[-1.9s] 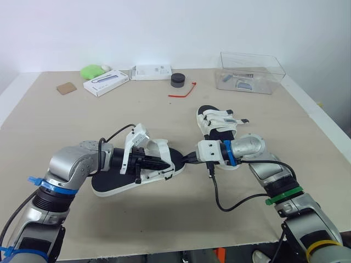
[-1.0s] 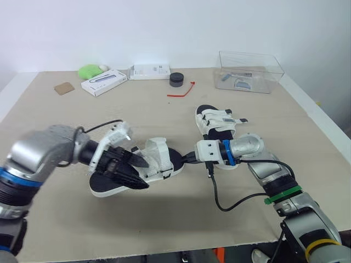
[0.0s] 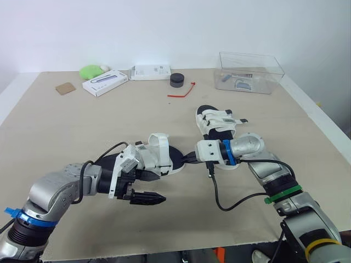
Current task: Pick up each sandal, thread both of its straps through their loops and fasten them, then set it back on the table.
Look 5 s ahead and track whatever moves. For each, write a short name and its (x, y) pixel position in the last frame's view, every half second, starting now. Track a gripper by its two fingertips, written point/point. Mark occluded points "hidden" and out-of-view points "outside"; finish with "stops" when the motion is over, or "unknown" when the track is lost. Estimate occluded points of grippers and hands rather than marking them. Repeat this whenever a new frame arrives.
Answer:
left gripper: (160, 177)/(166, 199) (158, 173)/(167, 195) (156, 168)/(167, 189) (160, 169)/(168, 186) (165, 174)/(168, 181) (165, 192)/(165, 195) (162, 209)/(160, 213) (157, 193)/(153, 217) (167, 174)/(156, 196) (174, 173)/(166, 188) (174, 170)/(174, 173)

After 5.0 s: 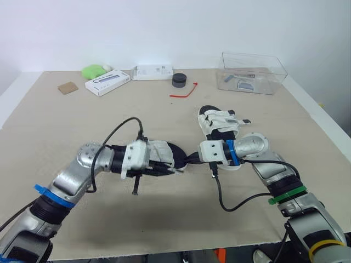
left gripper: (174, 170)/(174, 173) (172, 139)/(172, 141) (169, 138)/(169, 140) (163, 131)/(167, 138) (152, 113)/(164, 130) (163, 131)/(169, 146) (161, 129)/(167, 144) (163, 131)/(167, 141) (165, 133)/(167, 138) (162, 130)/(163, 133) (161, 133)/(162, 136)
right gripper: (183, 159)/(184, 162) (182, 159)/(184, 162) (183, 159)/(185, 162) (185, 160)/(187, 162) (189, 162)/(190, 164) (186, 160)/(187, 163) (175, 156)/(178, 159) stops

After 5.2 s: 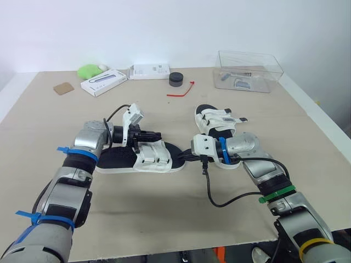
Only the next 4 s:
white and black sandal: (139, 157) (139, 156) (139, 156) (138, 155) (138, 155) (140, 156) (141, 155) (141, 154) (112, 135)
left gripper: (161, 135)/(162, 138) (162, 133)/(164, 139) (164, 132)/(167, 140) (156, 130)/(158, 135) (145, 127)/(147, 130) (127, 122)/(131, 134) (137, 134)/(137, 159) (145, 137)/(145, 147) (116, 116)/(118, 121)
right gripper: (177, 156)/(179, 159) (177, 156)/(179, 159) (178, 156)/(180, 159) (178, 156)/(180, 159) (179, 153)/(181, 158) (190, 140)/(188, 155) (208, 132)/(202, 159) (203, 138)/(198, 165) (208, 130)/(197, 152)

